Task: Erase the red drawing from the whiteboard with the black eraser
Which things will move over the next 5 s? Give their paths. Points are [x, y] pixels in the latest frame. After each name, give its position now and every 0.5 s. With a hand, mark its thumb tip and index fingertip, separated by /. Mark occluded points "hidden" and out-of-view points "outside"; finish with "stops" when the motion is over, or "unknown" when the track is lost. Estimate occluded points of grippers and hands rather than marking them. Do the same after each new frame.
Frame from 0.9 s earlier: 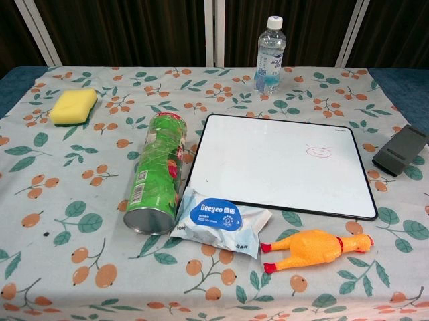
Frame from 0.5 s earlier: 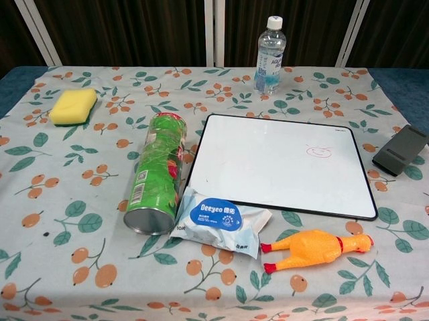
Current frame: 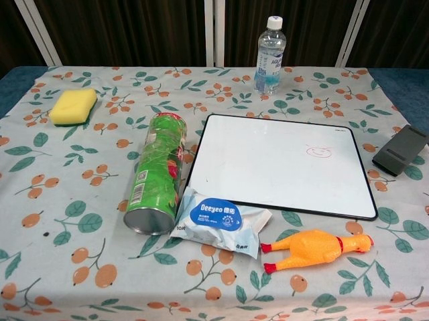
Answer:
black eraser: [401, 150] [401, 150] [401, 150] [400, 150] [400, 150] [400, 128] [346, 121] [306, 134] [304, 143] [312, 153] [318, 153]
right robot hand: outside [428, 159]/[407, 108] [424, 163]/[387, 112] [408, 168]/[364, 117] [401, 167]/[376, 138] [397, 144]/[378, 119] [344, 136]/[327, 111] [302, 147]/[285, 124] [299, 157]/[283, 133] [308, 168]/[291, 143] [314, 169]/[298, 143]

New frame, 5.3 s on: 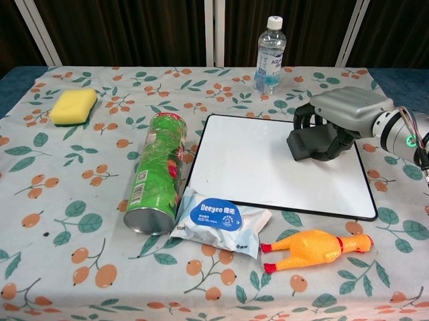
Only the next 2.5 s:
black eraser: [317, 140] [318, 141] [319, 147] [342, 145] [418, 108] [428, 159]
right robot hand: [312, 156]/[298, 132] [313, 155]/[298, 131] [314, 162]/[299, 136] [338, 161]/[320, 134] [416, 125]/[400, 96] [428, 174]/[414, 148]

